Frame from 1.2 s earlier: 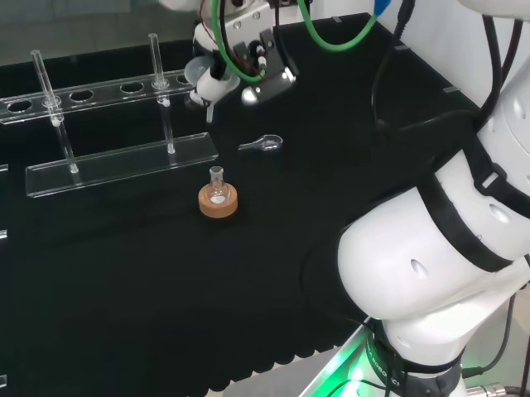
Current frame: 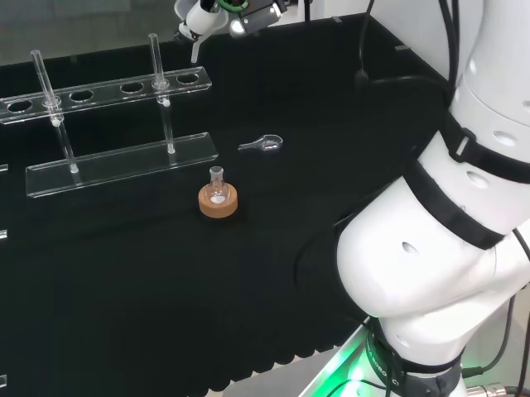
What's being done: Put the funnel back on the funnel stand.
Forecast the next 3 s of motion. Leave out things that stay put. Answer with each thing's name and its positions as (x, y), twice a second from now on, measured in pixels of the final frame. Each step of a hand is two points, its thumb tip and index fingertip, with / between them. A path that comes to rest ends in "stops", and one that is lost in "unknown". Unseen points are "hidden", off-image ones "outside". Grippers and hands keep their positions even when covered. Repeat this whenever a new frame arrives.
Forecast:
translucent plastic funnel: (199, 21) (197, 26) (194, 34) (191, 43) (191, 52) (189, 60) (185, 72)
robot hand: (181, 39)/(189, 0) (180, 42)/(187, 3) (178, 49)/(185, 8) (177, 59)/(182, 18) (177, 68)/(181, 29) (176, 75)/(180, 35) (173, 79)/(170, 26)

